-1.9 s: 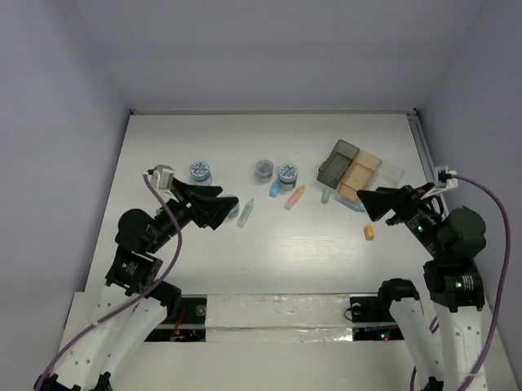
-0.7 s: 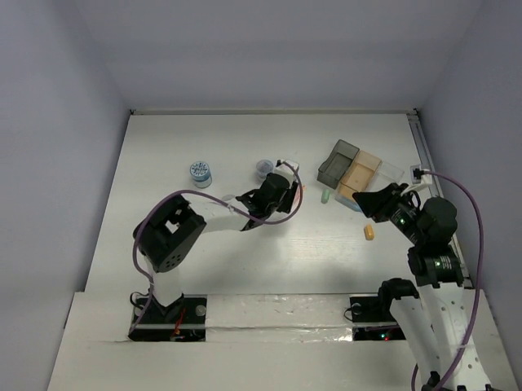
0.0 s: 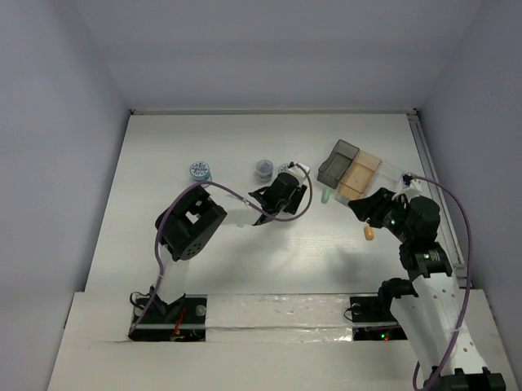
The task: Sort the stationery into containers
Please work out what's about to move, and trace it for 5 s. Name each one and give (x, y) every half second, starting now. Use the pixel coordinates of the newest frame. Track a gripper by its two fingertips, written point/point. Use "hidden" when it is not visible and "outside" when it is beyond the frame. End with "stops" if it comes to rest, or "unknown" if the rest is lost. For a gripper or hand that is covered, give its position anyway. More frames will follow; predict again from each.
orange highlighter cap: (369, 232) (369, 232) (369, 232) (365, 228) (332, 234) (310, 239) hidden (315, 231) stops
robot's left gripper: (286, 196)/(297, 202) (281, 191)/(301, 202) (285, 192)/(306, 204) (285, 199)/(302, 211) (284, 197)/(301, 207) (276, 194)/(293, 202) (265, 188)/(284, 195) (268, 196)/(285, 203) (280, 199)/(293, 204) (287, 191)/(299, 197) (285, 193)/(297, 199)
robot's right gripper: (348, 201)/(357, 204) (353, 218)/(369, 229) (361, 219)/(377, 232) (361, 222)/(369, 227) (306, 232)/(311, 231) (296, 228)/(316, 223) (287, 251)/(306, 250) (303, 227)/(323, 230) (308, 225)/(328, 226) (313, 229)/(332, 230) (313, 230)/(332, 231)

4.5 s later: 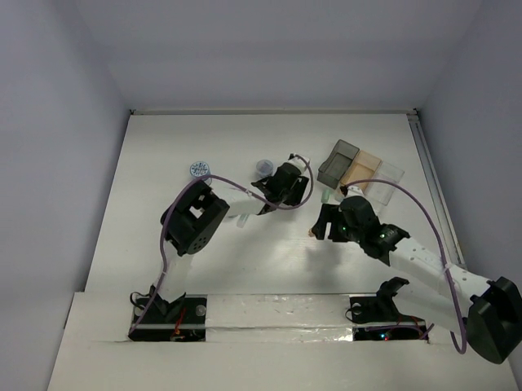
orange highlighter: hidden hidden hidden (287, 198) (274, 202) (268, 215) (270, 216) (277, 211) (283, 210) (284, 220) (281, 217)
orange highlighter cap: (313, 231) (313, 231) (313, 231) hidden (313, 230) (312, 227) (311, 221) (305, 193) (299, 170) (291, 172) (290, 179)
robot's left gripper: (287, 191)/(299, 197) (285, 194)/(296, 200) (285, 198)/(292, 201) (280, 202)/(286, 205) (267, 210)/(273, 211) (265, 221)/(270, 223) (265, 223)/(270, 224) (272, 220)/(277, 221) (280, 214)/(282, 216) (280, 225)/(281, 225) (277, 221)/(278, 222)
robot's right gripper: (313, 229)/(332, 230) (313, 230)/(332, 231) (313, 231)/(332, 231) (308, 234)/(329, 235) (305, 227)/(321, 229) (304, 223)/(317, 225) (309, 224)/(315, 224) (301, 195)/(306, 195) (296, 158)/(300, 156) (289, 165)/(291, 163) (289, 172)/(290, 170)

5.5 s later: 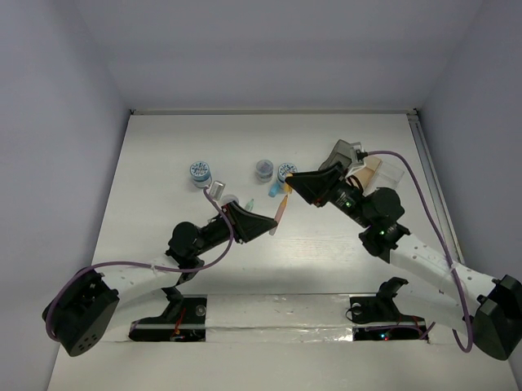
orange highlighter: (279, 215) (278, 214) (278, 214) (277, 212) (274, 212) (272, 217) (272, 224) (270, 224) (270, 272) (288, 219) (358, 171)
orange highlighter cap: (288, 183) (287, 187) (284, 192) (280, 190) (278, 192) (272, 195) (274, 203) (275, 204) (266, 254) (288, 202) hidden
robot's left gripper: (276, 220)/(276, 221) (275, 219)/(275, 220) (275, 219)/(275, 220) (276, 215)/(276, 216) (270, 214)/(270, 218) (272, 217)/(271, 222) (270, 224)/(269, 228) (268, 222)/(267, 227) (242, 182)/(242, 184) (232, 179)/(233, 184) (242, 206)/(250, 210)
robot's right gripper: (287, 176)/(288, 174) (286, 180)/(287, 178) (284, 185)/(285, 182) (279, 185)/(279, 182) (279, 188)/(277, 185) (269, 192)/(268, 189) (271, 202)/(270, 199) (271, 203)/(271, 201) (259, 254)/(261, 252) (276, 203)/(279, 202) (374, 142)/(379, 145)

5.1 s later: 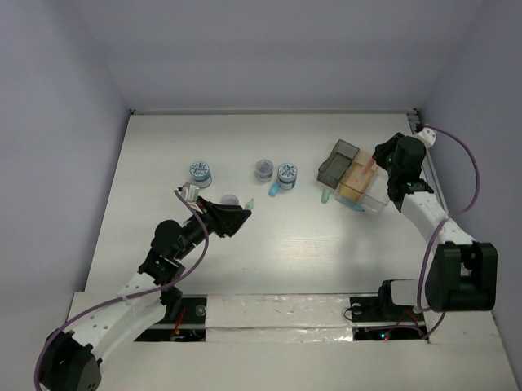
orange highlighter: (368, 165) (365, 173) (359, 180) hidden hidden (359, 180) stops
clear jar of paper clips: (231, 207) (231, 207) (231, 207) hidden hidden hidden hidden hidden hidden (334, 172) (334, 172)
robot's left gripper: (241, 206)/(249, 210) (234, 211)/(245, 212) (229, 218)/(240, 217) (218, 202)/(240, 198) (220, 199)/(236, 197) (243, 160)/(260, 159) (312, 149)/(328, 152) (331, 152)/(346, 155) (327, 157)/(345, 161) (297, 148)/(321, 152) (253, 165)/(277, 165)
robot's right gripper: (378, 146)/(383, 149) (372, 153)/(379, 158) (350, 146)/(359, 151) (291, 181)/(311, 182) (298, 186)/(317, 184) (314, 184)/(334, 181) (377, 180)/(377, 180) (378, 182)/(378, 182) (375, 182)/(376, 182) (366, 182)/(367, 183) (341, 186)/(348, 186)

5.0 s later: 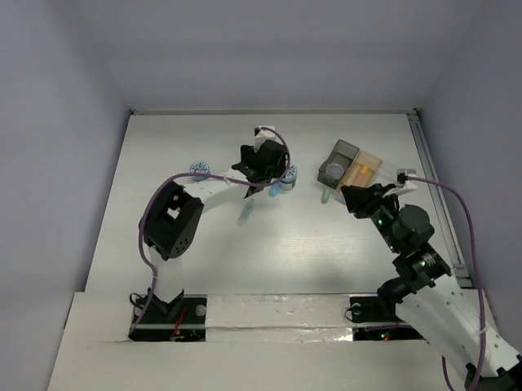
robot's left gripper: (253, 166)/(277, 166) (253, 173)/(272, 174) (255, 164)/(275, 165) (258, 160)/(273, 161) (307, 119)/(325, 121) (335, 138)/(350, 142) (340, 140)/(354, 144) (338, 141)/(353, 145) (335, 139)/(355, 146) (313, 144)/(330, 149) (243, 206)/(262, 208)
robot's right gripper: (341, 186)/(347, 186) (339, 186)/(345, 186) (334, 188)/(340, 188) (333, 188)/(339, 188) (344, 184)/(350, 184) (355, 181)/(361, 181) (355, 181)/(360, 181) (354, 181)/(359, 181) (352, 181)/(358, 181) (347, 183)/(352, 183) (331, 188)/(336, 187)

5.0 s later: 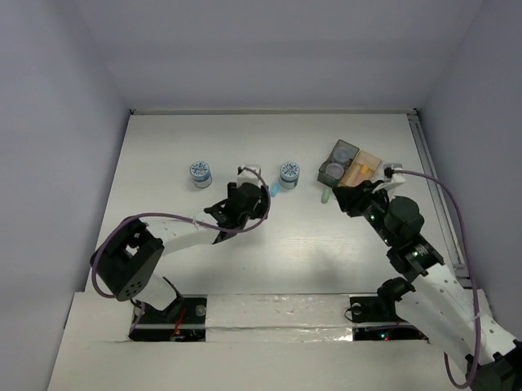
green highlighter cap: (325, 195) hidden hidden hidden hidden hidden (306, 236) hidden (298, 231) hidden hidden
robot's left gripper: (246, 201)/(265, 203) (235, 215)/(254, 216) (237, 212)/(249, 212) (245, 216)/(251, 217) (245, 224)/(251, 224) stops
robot's right gripper: (332, 187)/(337, 187) (318, 190)/(329, 190) (319, 194)/(334, 195) (321, 199)/(334, 201) (320, 193)/(324, 194) (285, 230)/(292, 227) (280, 235)/(293, 228) (288, 253)/(306, 250) (289, 235)/(309, 235) (286, 225)/(304, 223) (291, 222)/(302, 221)

